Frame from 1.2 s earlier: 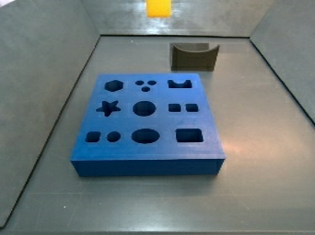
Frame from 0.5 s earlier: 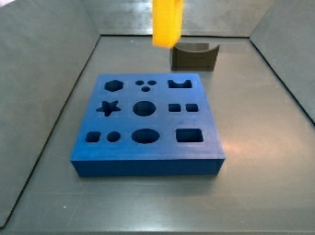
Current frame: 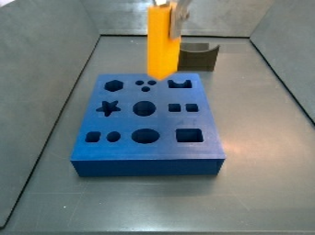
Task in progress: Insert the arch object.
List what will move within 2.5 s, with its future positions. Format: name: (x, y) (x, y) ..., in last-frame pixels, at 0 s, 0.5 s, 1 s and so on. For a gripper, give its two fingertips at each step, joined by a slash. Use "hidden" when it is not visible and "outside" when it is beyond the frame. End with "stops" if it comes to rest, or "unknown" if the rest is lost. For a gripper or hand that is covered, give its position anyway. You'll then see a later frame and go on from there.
yellow arch block: (163, 42) (169, 44) (175, 45) (178, 49) (179, 55) (180, 60)
robot gripper: (175, 37)/(160, 30) (177, 41)/(167, 32) (180, 44)/(173, 35) (181, 48)/(177, 39) (181, 54)/(178, 44) (181, 59)/(180, 49)

